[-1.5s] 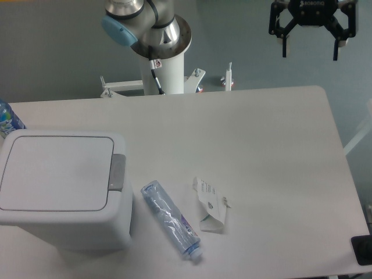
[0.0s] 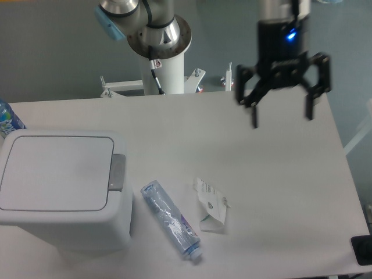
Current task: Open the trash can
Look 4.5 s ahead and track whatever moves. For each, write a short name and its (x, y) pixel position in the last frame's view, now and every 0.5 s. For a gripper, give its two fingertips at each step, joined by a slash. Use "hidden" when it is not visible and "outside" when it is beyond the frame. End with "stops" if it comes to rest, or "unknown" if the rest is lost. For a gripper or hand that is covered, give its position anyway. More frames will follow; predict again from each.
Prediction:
white trash can lid: (56, 173) (56, 173) (56, 173) (56, 173) (56, 173) (56, 173) (56, 173) (54, 173) (35, 166) (16, 160)
gripper: (308, 119)/(258, 127) (236, 156)/(190, 162) (194, 169)/(152, 173) (182, 172)/(140, 174) (174, 173)/(132, 174) (167, 173)/(126, 175) (167, 174)/(126, 175) (165, 176)/(124, 177) (165, 176)/(124, 177) (177, 172)/(131, 174)

